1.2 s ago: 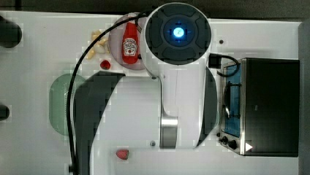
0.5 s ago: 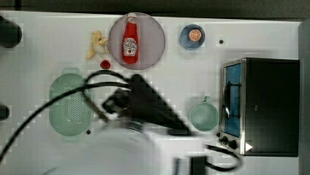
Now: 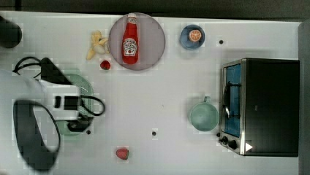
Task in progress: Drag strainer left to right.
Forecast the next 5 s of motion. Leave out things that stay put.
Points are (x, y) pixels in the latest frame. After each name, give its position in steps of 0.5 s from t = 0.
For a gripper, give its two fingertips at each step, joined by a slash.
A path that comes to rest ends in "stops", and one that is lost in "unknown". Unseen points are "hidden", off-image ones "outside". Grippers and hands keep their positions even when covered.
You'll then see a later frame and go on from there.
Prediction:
green oval strainer: (71, 104) (71, 104) (71, 104) (71, 104) (74, 104) (84, 102) (99, 103) (118, 106) (135, 103) (154, 100) (165, 101)
gripper: (85, 118)/(65, 95) (64, 120)/(54, 98) (65, 111)/(62, 89) (78, 111)/(77, 91) (87, 115)/(86, 96) (100, 111)/(101, 92) (111, 110)/(113, 91) (131, 117)/(133, 98) (148, 113)/(150, 94) (165, 110)/(167, 91) (181, 114)/(182, 95)

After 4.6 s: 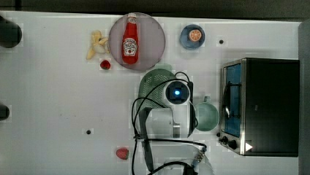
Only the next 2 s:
green oval strainer: (159, 100) (167, 101) (172, 102) hidden hidden
gripper: (171, 111)/(172, 92) (181, 114)/(183, 95) (179, 107)/(173, 86) (180, 98)/(166, 67) (186, 109)/(166, 76)

